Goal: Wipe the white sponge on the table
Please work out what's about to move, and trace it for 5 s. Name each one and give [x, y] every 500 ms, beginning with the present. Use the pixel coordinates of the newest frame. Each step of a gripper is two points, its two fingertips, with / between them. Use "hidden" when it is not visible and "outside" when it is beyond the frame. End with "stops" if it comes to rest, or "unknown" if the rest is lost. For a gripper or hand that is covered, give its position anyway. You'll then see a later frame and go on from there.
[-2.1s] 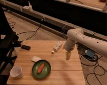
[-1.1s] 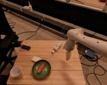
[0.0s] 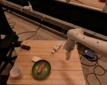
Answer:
robot's right gripper: [67, 60]/[64, 50] [59, 58]/[57, 48] [45, 56]/[45, 45] [42, 56]/[42, 46] [37, 60]/[36, 50] [33, 60]/[34, 50] [32, 61]/[33, 51] [32, 61]/[34, 52] [33, 62]/[36, 53] [34, 62]/[36, 57] [34, 58]/[34, 58]

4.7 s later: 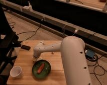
white sponge: [37, 59] [36, 59] [35, 58] [37, 57] [39, 56] [42, 55] [43, 53] [44, 51] [40, 53] [40, 53] [41, 52]
robot's right gripper: [34, 60]/[36, 58] [33, 57]/[33, 57] [33, 57]/[33, 56] [35, 56]/[35, 55] [38, 53]/[38, 53] [39, 53]/[39, 53] [45, 50]/[45, 49] [43, 49]/[43, 49] [37, 52]/[38, 52] [39, 55]/[39, 55] [45, 53]/[45, 53]

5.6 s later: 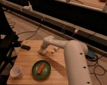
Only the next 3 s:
white sponge: [42, 51] [40, 53] [44, 52] [45, 51] [42, 51] [41, 53] [42, 56]
robot's right gripper: [41, 50]/[41, 50] [37, 53]/[37, 53] [42, 54]/[42, 54] [44, 49]/[44, 49] [39, 50]/[40, 50] [37, 54]/[37, 54] [43, 56]/[43, 56]

